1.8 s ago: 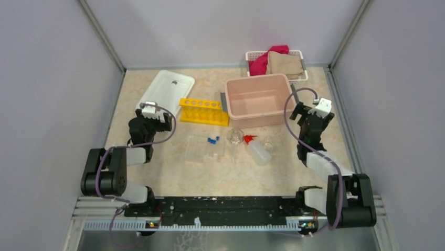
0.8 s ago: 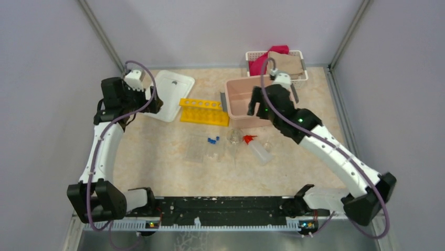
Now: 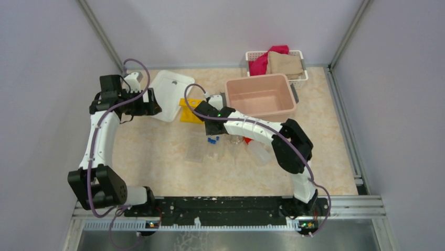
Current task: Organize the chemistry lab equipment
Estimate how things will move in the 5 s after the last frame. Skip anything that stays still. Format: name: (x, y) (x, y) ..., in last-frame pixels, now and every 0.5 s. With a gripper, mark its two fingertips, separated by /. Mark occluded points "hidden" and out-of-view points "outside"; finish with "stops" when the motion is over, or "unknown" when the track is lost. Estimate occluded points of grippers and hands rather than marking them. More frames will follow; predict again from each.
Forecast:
clear glass test tube: (222, 144) (222, 144) (222, 144) (218, 139) (212, 133) (206, 127) (186, 121) (179, 118) (178, 113) (178, 106) (178, 105)
robot's left gripper: (144, 110)/(161, 110) (143, 107)/(161, 107) (144, 107)/(161, 106) (144, 106)/(161, 106) (146, 105)/(162, 105) (153, 103)/(168, 106) (172, 108)/(182, 115) (179, 115)/(185, 120) (181, 116)/(183, 118) stops
robot's right gripper: (213, 130)/(220, 129) (217, 126)/(222, 125) (221, 130)/(225, 130) (220, 130)/(223, 130) (216, 130)/(219, 130) (206, 103)/(209, 103) (178, 90)/(181, 90) (178, 88)/(181, 89) (174, 87)/(182, 87) (178, 88)/(191, 88) (176, 94)/(182, 93)

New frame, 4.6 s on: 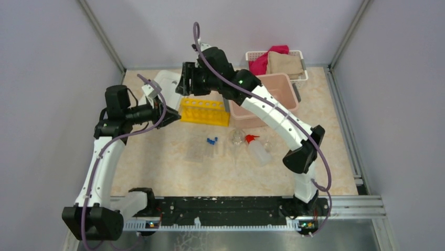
clear glass test tube: (178, 105) (178, 105) (181, 102) (185, 98) (188, 96) hidden hidden hidden hidden hidden hidden
robot's left gripper: (180, 113)/(181, 116) (179, 116)/(181, 118) (167, 106)/(181, 113) (153, 108)/(169, 108) (152, 115)/(167, 115) (148, 117)/(163, 117) stops
robot's right gripper: (177, 90)/(188, 90) (177, 95)/(180, 95) (187, 81)/(190, 81) (196, 74)/(199, 73) (186, 83)/(188, 81) (185, 81)/(188, 80) (187, 87)/(189, 86) (188, 96)/(190, 94) (186, 98)/(189, 96) (185, 101)/(189, 99) (185, 107)/(195, 103)

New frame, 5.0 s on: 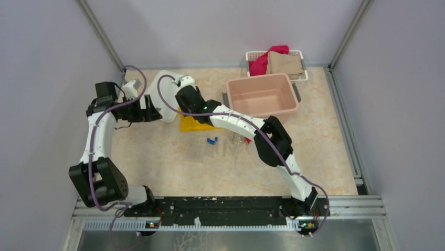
clear glass test tube: (225, 147) (225, 147) (225, 147) (225, 147) (225, 147) (225, 147) (225, 146) hidden (184, 106) stops
robot's left gripper: (147, 117)/(162, 116) (146, 112)/(161, 111) (146, 110)/(160, 110) (146, 110)/(160, 109) (146, 110)/(160, 110) (145, 110)/(160, 109) (147, 109)/(161, 109) (153, 107)/(164, 109) (175, 114)/(181, 122) (182, 114)/(185, 119) (184, 116)/(185, 116)
robot's right gripper: (185, 107)/(195, 103) (194, 96)/(205, 92) (218, 133)/(222, 132) (219, 144)/(222, 143) (221, 147)/(225, 146) (223, 146)/(227, 145) (224, 145)/(225, 145) (214, 117)/(215, 117) (189, 103)/(190, 103) (179, 104)/(180, 103) (179, 102)/(180, 102)

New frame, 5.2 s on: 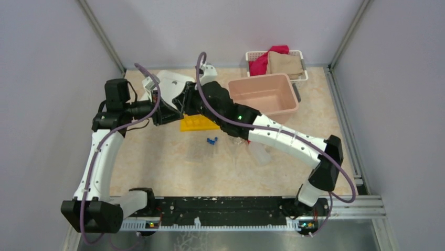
robot's left gripper: (183, 115)/(184, 116) (181, 120)/(182, 121) (181, 122)/(182, 123) (178, 117)/(185, 131) (170, 114)/(182, 122) (157, 115)/(171, 116) stops
robot's right gripper: (174, 99)/(179, 99) (177, 107)/(183, 107) (178, 111)/(181, 111) (181, 111)/(182, 110) (211, 109)/(212, 109) (207, 104)/(208, 104) (206, 108)/(206, 107) (205, 110)/(206, 110) stops

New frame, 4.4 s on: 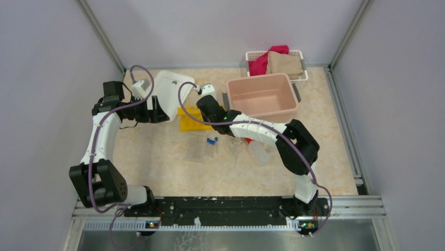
robot's right gripper: (207, 114)/(208, 114) (207, 113)/(208, 113) (207, 110)/(207, 110) (206, 111)/(207, 110) (207, 114)/(207, 114) (203, 119)/(210, 116) (204, 117)/(209, 115) (214, 143)/(216, 142) (216, 146)/(219, 146) (219, 142)/(222, 142) (220, 139)/(220, 139)

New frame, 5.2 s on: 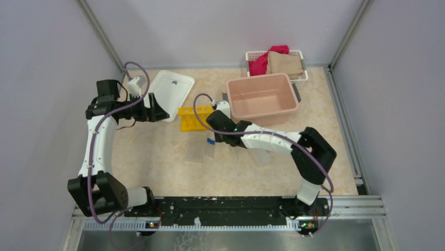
robot's left gripper: (156, 115)/(169, 115) (163, 117)/(173, 122) (175, 120)/(181, 125) (178, 122)/(178, 122) (177, 123)/(177, 124) (177, 124)/(178, 125) (169, 116)/(181, 127) (154, 115)/(169, 118) stops
robot's right gripper: (219, 134)/(219, 134) (192, 115)/(193, 115) (173, 113)/(173, 113) (170, 113)/(174, 112) (170, 109)/(178, 108) (168, 116)/(173, 114) (181, 114)/(182, 114) (202, 129)/(203, 129) (194, 127)/(195, 126) stops

